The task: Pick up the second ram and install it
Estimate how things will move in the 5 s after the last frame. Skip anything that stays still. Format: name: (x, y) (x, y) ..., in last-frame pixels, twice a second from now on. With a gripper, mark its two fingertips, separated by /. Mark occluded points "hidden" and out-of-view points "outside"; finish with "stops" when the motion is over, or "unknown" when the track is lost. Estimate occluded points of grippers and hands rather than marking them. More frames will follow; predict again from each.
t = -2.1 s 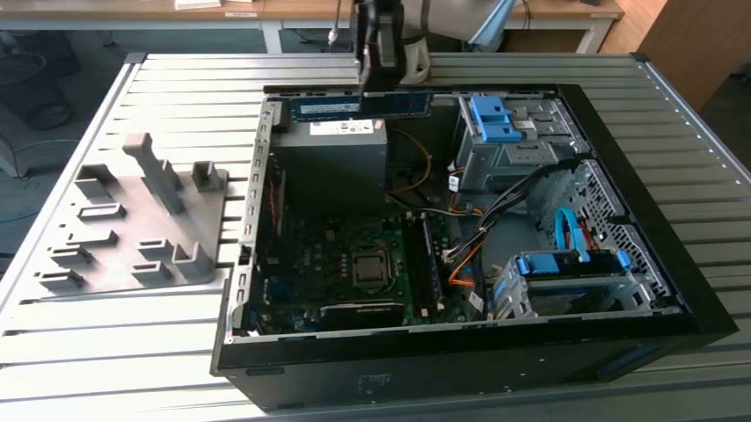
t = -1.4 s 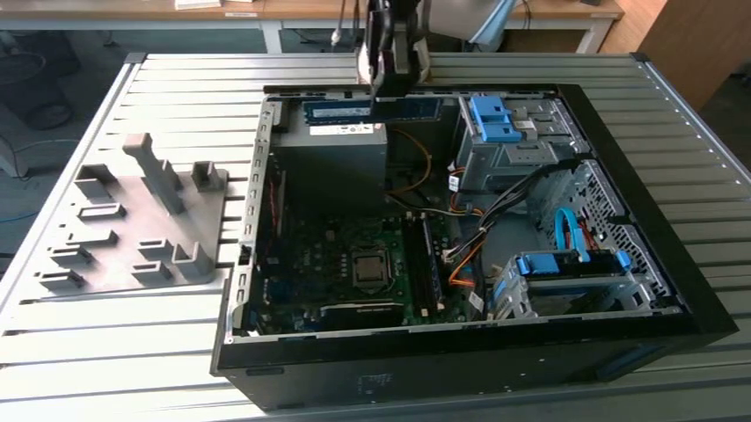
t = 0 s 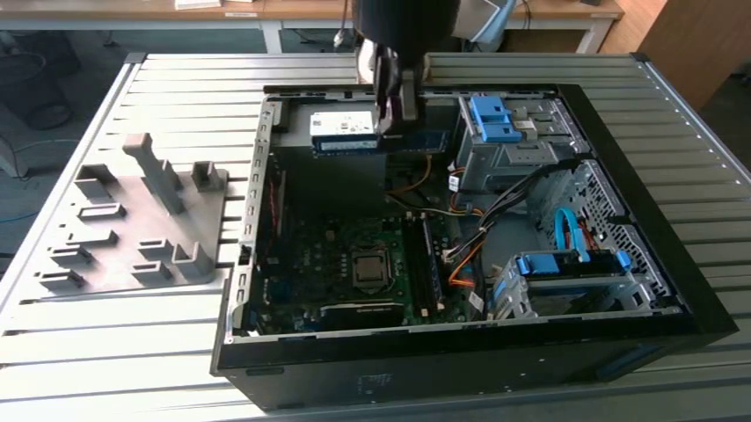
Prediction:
blue RAM stick: (379, 143) (383, 157) (390, 167) (398, 176) (400, 183) stops
gripper: (387, 147)/(387, 150) (390, 161)/(390, 164) (401, 170)/(402, 172) (408, 178)/(408, 181) (411, 185)/(411, 188) stops

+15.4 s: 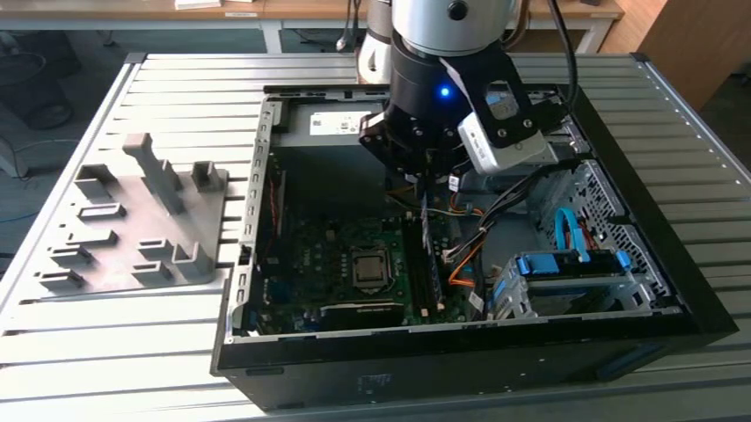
blue RAM stick: (421, 193) (419, 193) (415, 191) (415, 193) (415, 195) (415, 197) (415, 203) (414, 209) (414, 213) (413, 216) (413, 220)
gripper: (426, 196)/(423, 196) (423, 196)/(419, 196) (417, 197)/(414, 196) (417, 197)/(414, 197) (417, 197)/(414, 197) (417, 199)/(413, 199) (416, 203)/(412, 203) (415, 208)/(412, 208) (415, 212)/(411, 212) stops

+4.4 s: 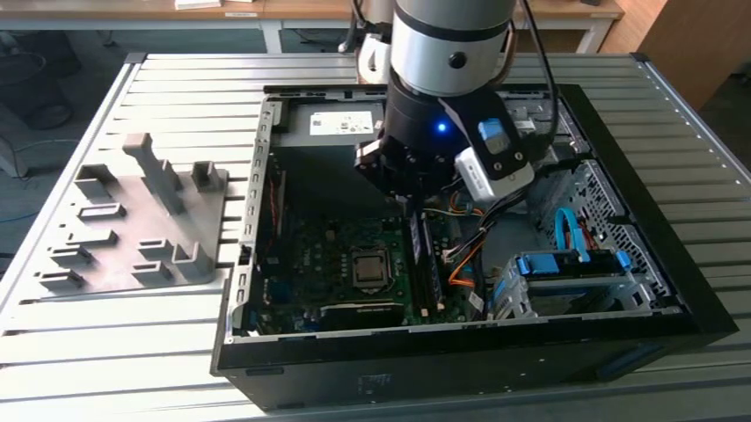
blue RAM stick: (413, 216) (413, 219) (412, 222) (412, 224) (412, 226) (411, 227) (411, 228) (411, 230) stops
gripper: (414, 214)/(411, 214) (414, 217)/(411, 217) (414, 219)/(410, 219) (413, 221)/(410, 222) (413, 223)/(410, 223) (413, 225)/(409, 225) (412, 226)/(409, 226) (412, 228)/(409, 228) stops

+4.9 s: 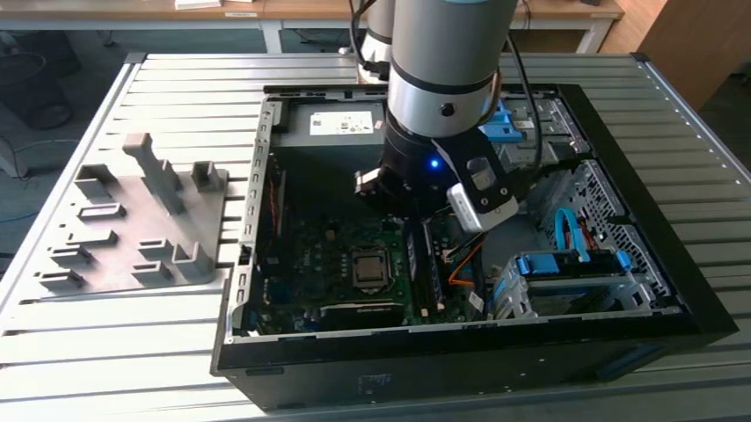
blue RAM stick: (411, 234) (411, 240) (411, 244) (412, 249) (413, 253) (414, 257) stops
gripper: (411, 233)/(408, 233) (411, 238)/(408, 238) (411, 245)/(408, 245) (414, 253)/(411, 253) (417, 258)/(414, 257) stops

